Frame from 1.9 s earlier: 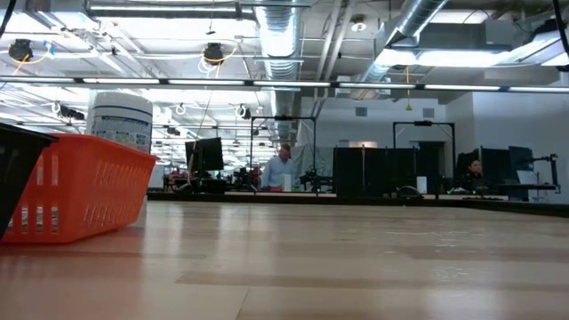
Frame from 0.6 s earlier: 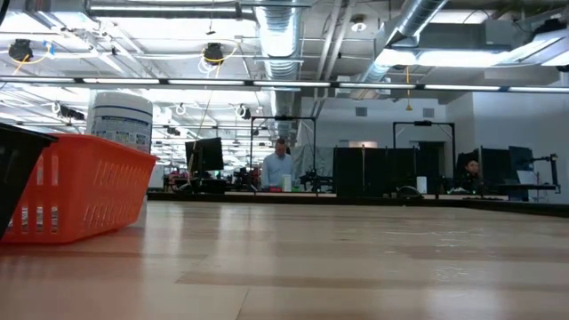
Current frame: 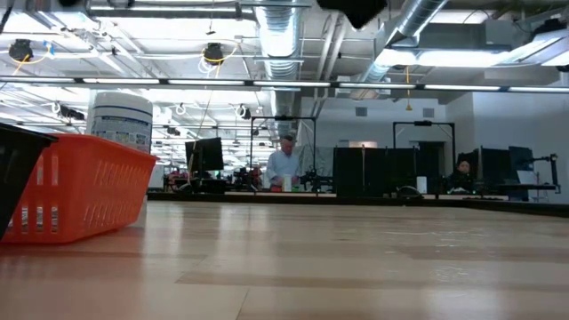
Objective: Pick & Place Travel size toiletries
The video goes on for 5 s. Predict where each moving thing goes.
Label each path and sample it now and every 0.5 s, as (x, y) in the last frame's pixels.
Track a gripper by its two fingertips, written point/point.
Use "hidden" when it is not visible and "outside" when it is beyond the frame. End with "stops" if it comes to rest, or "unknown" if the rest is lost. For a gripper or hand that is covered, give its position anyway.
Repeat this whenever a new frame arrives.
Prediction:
clear plastic toiletry bag: (59, 5) (44, 76) hidden hidden hidden hidden hidden hidden hidden hidden hidden
robot's left gripper: outside (64, 87)/(61, 84) (44, 169)/(25, 162) (141, 18)/outside outside outside outside outside outside (122, 19)/(107, 6) (125, 107)/(115, 100)
robot's right gripper: outside outside/(327, 4) outside/(326, 5) outside/(351, 4) outside/(433, 31) (464, 55)/(439, 74) (448, 89)/(435, 101) (437, 95)/(431, 110) stops

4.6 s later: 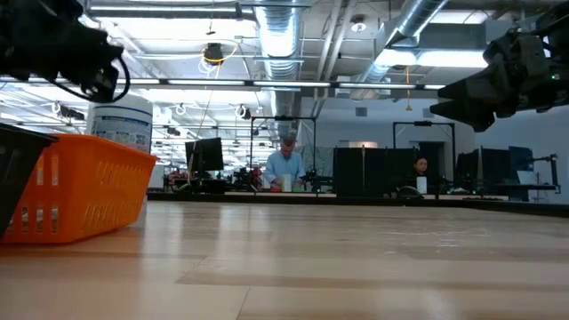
robot's left gripper: (121, 43)/(107, 31) (126, 120)/(116, 115) (134, 108)/(122, 101) (138, 90)/(126, 83) (148, 69)/(139, 62) stops

